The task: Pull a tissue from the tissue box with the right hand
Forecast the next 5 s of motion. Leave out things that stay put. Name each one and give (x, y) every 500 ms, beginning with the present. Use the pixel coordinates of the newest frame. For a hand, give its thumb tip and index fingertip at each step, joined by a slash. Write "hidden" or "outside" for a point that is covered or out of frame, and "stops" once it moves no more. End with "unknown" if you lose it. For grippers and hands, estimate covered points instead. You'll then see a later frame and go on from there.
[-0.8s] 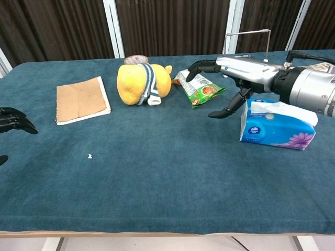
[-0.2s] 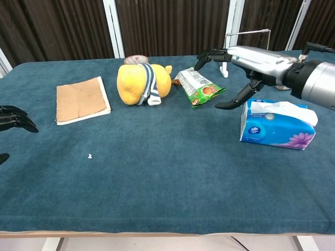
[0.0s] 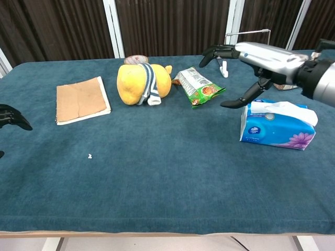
white tissue: (284, 110) (284, 110) (284, 110) (284, 109) (285, 106) (287, 97) (299, 72) hidden hidden hidden hidden
right robot hand: (221, 104)/(200, 66) (261, 114)/(240, 75) (277, 125)/(259, 88) (278, 116)/(267, 91) (281, 106)/(276, 96) (289, 87)/(287, 83) outside outside outside outside outside

